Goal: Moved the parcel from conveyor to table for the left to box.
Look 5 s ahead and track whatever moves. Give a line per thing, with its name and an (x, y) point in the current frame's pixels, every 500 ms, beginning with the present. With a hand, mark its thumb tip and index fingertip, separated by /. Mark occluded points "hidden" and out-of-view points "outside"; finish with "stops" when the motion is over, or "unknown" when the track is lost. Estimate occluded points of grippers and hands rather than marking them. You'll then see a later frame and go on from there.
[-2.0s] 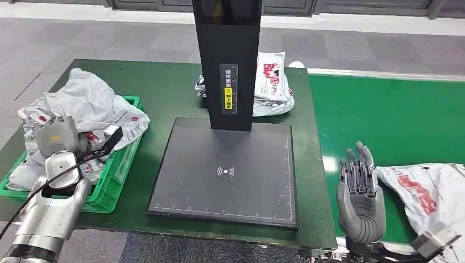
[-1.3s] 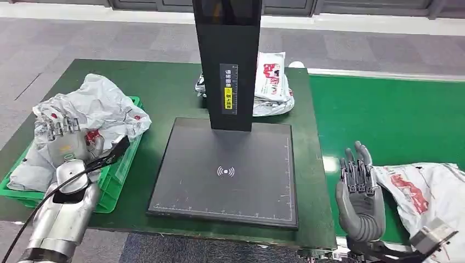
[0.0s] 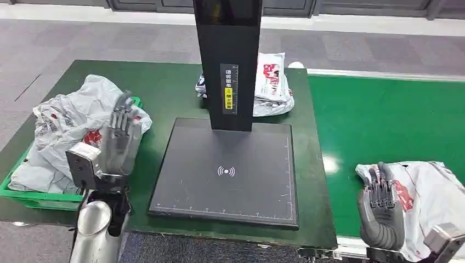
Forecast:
grey plastic parcel with red print: (418, 205) (412, 205) (407, 206) (402, 206) (398, 205) (393, 202) (377, 196) (366, 190) (366, 180) (341, 153) (293, 123)
left robot hand: (137, 125)/(129, 92) (178, 163)/(174, 134) (192, 176)/(189, 149) (204, 182)/(201, 154) (214, 184)/(211, 154) (217, 180)/(213, 150) stops
right robot hand: (362, 191)/(381, 163) (386, 194)/(409, 178) (401, 192)/(426, 180) (423, 203)/(444, 189) (417, 215)/(437, 200) (382, 218)/(405, 205) (372, 209)/(390, 195) (370, 194)/(385, 186) (372, 165)/(388, 167) (355, 120)/(371, 121) (312, 79)/(326, 74)

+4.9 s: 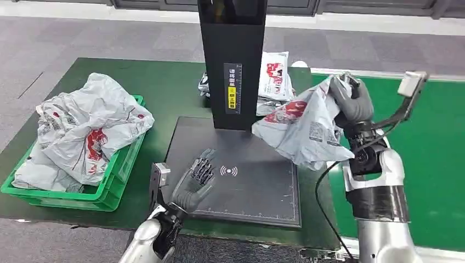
grey plastic parcel with red print: (307, 124) (246, 130) (226, 168) (232, 173) (238, 176) (252, 185) (282, 200) (300, 209) stops
left robot hand: (213, 182)/(210, 149) (217, 179)/(212, 150) (210, 187)/(205, 153) (208, 189)/(202, 163) (209, 186)/(202, 172) (211, 184)/(200, 174) (211, 186)/(199, 178) (211, 185)/(206, 177) (214, 185)/(212, 160) (248, 212)/(257, 169) (272, 228)/(289, 185)
right robot hand: (333, 80)/(347, 76) (240, 93)/(255, 86) (213, 166)/(226, 156) (227, 180)/(240, 169) (253, 175)/(269, 163) (282, 171)/(297, 157) (341, 162)/(357, 137) (374, 158)/(384, 129) (357, 158)/(362, 135) (367, 165)/(390, 140) (378, 170)/(413, 142)

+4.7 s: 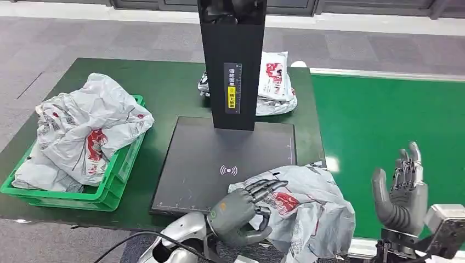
grey plastic parcel with red print: (299, 209) (299, 209) (299, 209) (299, 209) (300, 210) (295, 203) (278, 182) (260, 161) (218, 136) (145, 131) (128, 131)
left robot hand: (270, 229)/(288, 182) (274, 227)/(289, 186) (279, 224)/(291, 190) (280, 225)/(292, 196) (276, 226)/(291, 203) (269, 212)/(282, 196) (250, 189)/(257, 173) (231, 165)/(233, 150) (198, 140)/(187, 126) (128, 122)/(104, 116) (102, 116)/(71, 110)
right robot hand: (379, 170)/(413, 142) (377, 170)/(413, 141) (375, 169)/(412, 140) (374, 168)/(411, 138) (375, 165)/(412, 134) (376, 162)/(415, 132) (377, 165)/(416, 135) (379, 168)/(417, 139) (380, 174)/(418, 146) (388, 186)/(428, 158) (389, 187)/(429, 161)

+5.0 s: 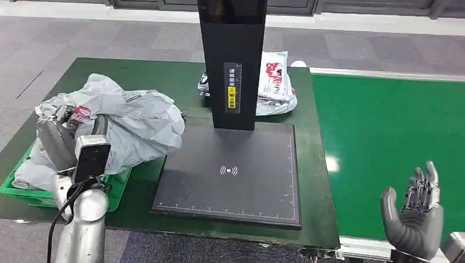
grey plastic parcel with red print: (128, 131) (108, 119) (91, 110) (83, 110) (73, 110) (65, 111) (63, 115) (66, 120) (69, 125) (68, 132) (67, 140)
left robot hand: (102, 116)/(71, 110) (69, 97)/(39, 94) (42, 82)/(12, 81) (32, 82)/(6, 81) (22, 80)/(2, 82) (14, 79)/(1, 85) (13, 81)/(3, 84) (26, 92)/(13, 86) (37, 104)/(22, 92) (45, 116)/(31, 102) (58, 129)/(45, 113)
right robot hand: (389, 187)/(429, 161) (389, 186)/(429, 160) (389, 184)/(428, 160) (387, 183)/(426, 160) (385, 182)/(423, 160) (384, 181)/(422, 159) (384, 181)/(421, 159) (383, 180)/(419, 158) (382, 181)/(418, 157) stops

